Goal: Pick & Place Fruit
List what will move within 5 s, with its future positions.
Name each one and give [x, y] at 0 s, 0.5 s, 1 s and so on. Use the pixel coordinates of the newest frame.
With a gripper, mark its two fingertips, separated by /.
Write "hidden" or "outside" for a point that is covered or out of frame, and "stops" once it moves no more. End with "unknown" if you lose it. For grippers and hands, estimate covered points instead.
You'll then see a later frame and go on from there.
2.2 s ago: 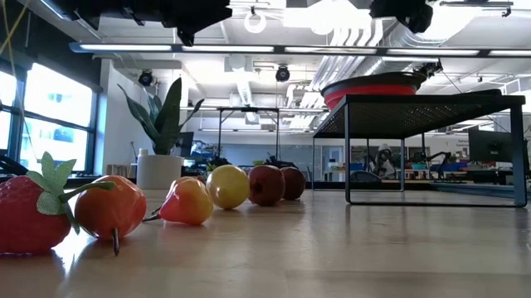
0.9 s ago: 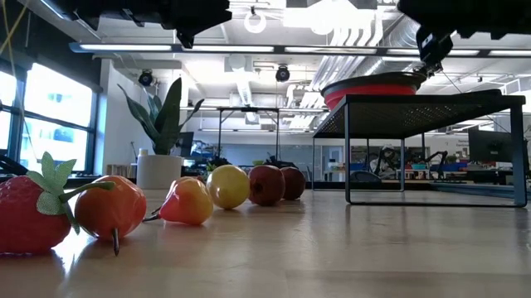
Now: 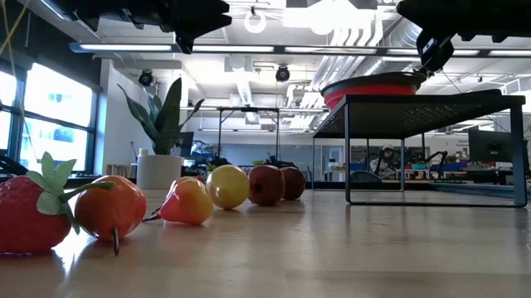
robot's left gripper: [232, 19]/[230, 8] [232, 16]/[229, 3] outside outside [199, 15]/outside [193, 69]/[196, 58] [160, 103]/[168, 95] [163, 116]/[177, 104] [162, 125]/[186, 108] [169, 159]/[197, 143] [165, 183]/[193, 178]
robot's right gripper: [398, 6]/[398, 6] [398, 6]/[398, 6] [398, 4]/[398, 5] [398, 4]/[398, 4] [398, 4]/[398, 4] [398, 5]/[397, 6] [397, 14]/[397, 14] [397, 15]/[397, 16] [397, 15]/[397, 16] [397, 17]/[397, 18] [397, 20]/[397, 20]

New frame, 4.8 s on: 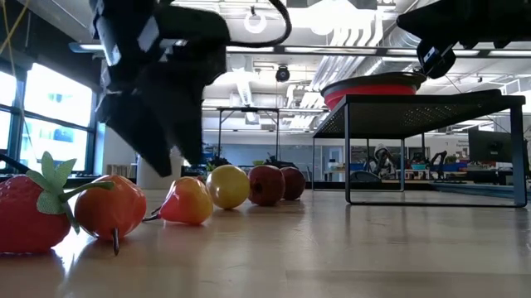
robot's left gripper: [165, 175]/[193, 164] [165, 196]/[193, 194] [174, 202]/[204, 202] [174, 205]/[204, 205] [173, 206]/[204, 205] [176, 206]/[197, 206] [176, 207]/[195, 206] [174, 208]/[194, 207] [170, 210]/[189, 209] stops

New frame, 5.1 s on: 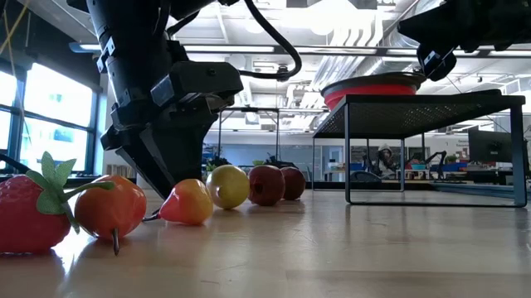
small red-orange pear: hidden hidden [184, 198] [184, 198] [182, 198] [181, 198] [183, 161] [272, 52] hidden hidden [370, 1]
robot's left gripper: [172, 210]/[187, 209] [177, 209]/[198, 207] [186, 204]/[207, 204] [182, 206]/[202, 206] [181, 207]/[199, 206] [182, 207]/[196, 207] [184, 182]/[195, 182] [278, 67]/[288, 58] outside outside [377, 5]/outside
robot's right gripper: [398, 26]/[397, 27] [398, 26]/[397, 26] [398, 26]/[397, 26] [398, 26]/[397, 26] [398, 26]/[397, 26] [398, 26]/[397, 26] [399, 24]/[399, 24] [405, 18]/[404, 19] [404, 19]/[404, 19] [393, 19]/[393, 19] [388, 24]/[388, 24]

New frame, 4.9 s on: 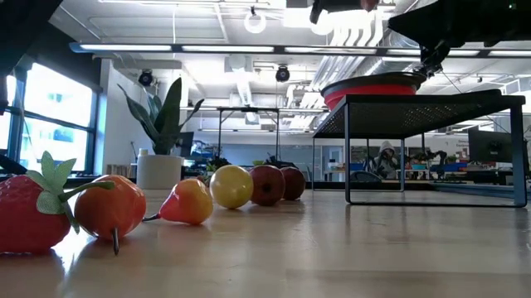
robot's left gripper: [375, 4]/outside [378, 4]/outside [377, 5]/outside outside outside outside stops
robot's right gripper: [388, 21]/[388, 21] [389, 28]/[388, 28] [389, 27]/[388, 29] [390, 8]/[384, 26] outside/[389, 10] outside/[393, 4] outside/[394, 5] outside/[394, 6] outside/[395, 4] outside/[395, 4] [397, 1]/[397, 2]

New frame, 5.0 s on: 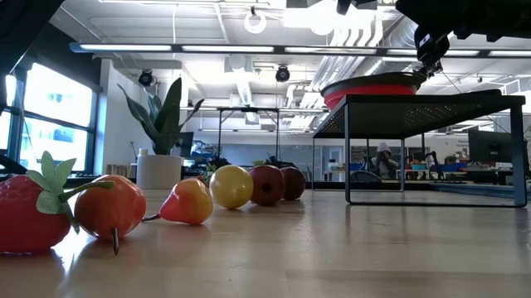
small red-orange pear: hidden hidden hidden hidden hidden hidden hidden [399, 1] [390, 2] [376, 5] [367, 41]
robot's right gripper: [397, 1]/[397, 2] [397, 1]/[397, 2] [397, 2]/[397, 2] [397, 2]/[397, 2] [397, 2]/[397, 2] [397, 2]/[397, 3] [397, 2]/[397, 2] [397, 6]/[397, 6] [386, 22]/[386, 22] [377, 20]/[377, 20] [371, 46]/[371, 46]

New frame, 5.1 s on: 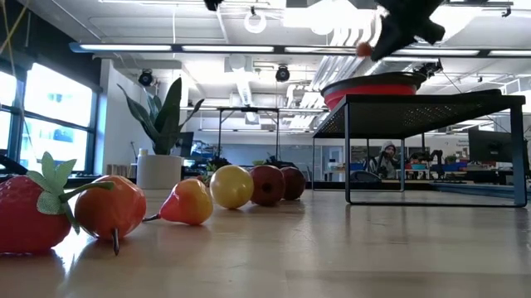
robot's left gripper: outside outside outside outside outside outside outside outside outside outside [230, 24]/[217, 6]
robot's right gripper: [372, 58]/[372, 58] [386, 94]/[386, 94] [383, 92]/[390, 92] [377, 44]/[380, 47] outside outside outside outside outside stops

